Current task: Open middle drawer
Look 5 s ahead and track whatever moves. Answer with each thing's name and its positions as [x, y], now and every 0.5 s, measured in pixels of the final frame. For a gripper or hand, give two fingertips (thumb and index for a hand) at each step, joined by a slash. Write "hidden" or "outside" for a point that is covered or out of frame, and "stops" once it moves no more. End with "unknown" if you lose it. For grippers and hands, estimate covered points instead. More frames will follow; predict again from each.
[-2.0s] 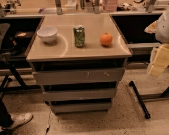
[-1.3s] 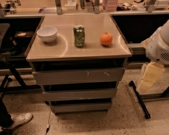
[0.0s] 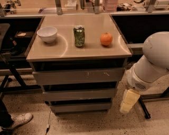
robot gripper: [123, 111]/[128, 72] [112, 120]/[117, 84] [106, 123]/[111, 89] [102, 123]/[108, 91] [97, 122]/[104, 91] [95, 118]/[102, 91] [94, 115]/[100, 89] [94, 111]/[101, 88] [94, 108]/[100, 86] [93, 106]/[100, 85] [92, 104]/[99, 85]
human hand: outside outside outside outside outside outside [1, 87]/[0, 85] [0, 76]/[2, 81] [2, 70]/[5, 77] [2, 68]/[5, 76] [6, 79]/[8, 85]

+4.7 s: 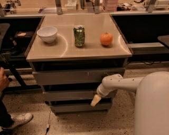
gray drawer: [80, 92] [80, 92] [80, 93] [80, 94] [80, 96] [80, 98] [80, 99] [81, 101] [81, 103] stops
robot gripper: [92, 105]/[100, 85] [91, 105]/[99, 86] [90, 109]/[97, 90] [90, 111]/[97, 91] [91, 115]/[98, 94] [92, 117]/[98, 95] [94, 122]/[101, 98] [97, 127]/[104, 102] [100, 133]/[107, 106] [103, 134]/[110, 109] [111, 134]/[119, 120]
human hand: [2, 67]/[5, 75] [6, 79]/[8, 85] outside outside outside outside outside outside outside outside outside

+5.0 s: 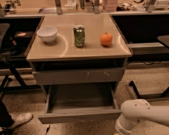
gray drawer: [81, 104] [81, 104] [81, 104] [81, 104] [81, 104] [81, 104] [81, 104] [81, 104] [81, 106] [81, 108] [81, 110]
robot gripper: [111, 134]/[119, 120] [109, 134]/[117, 118] [104, 134]/[112, 112] [99, 134]/[106, 107] [95, 132]/[101, 106] [92, 132]/[99, 107] [91, 134]/[97, 110] [92, 134]/[97, 112] [94, 134]/[100, 115] [97, 134]/[103, 118] [100, 134]/[106, 121]

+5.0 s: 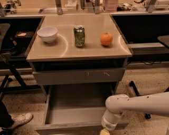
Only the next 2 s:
gray drawer: [81, 110] [82, 111] [82, 113] stops
robot gripper: [100, 134]/[106, 121] [105, 134]/[111, 125] [109, 134]/[115, 131] [119, 134]/[124, 130] [128, 134]/[133, 130]

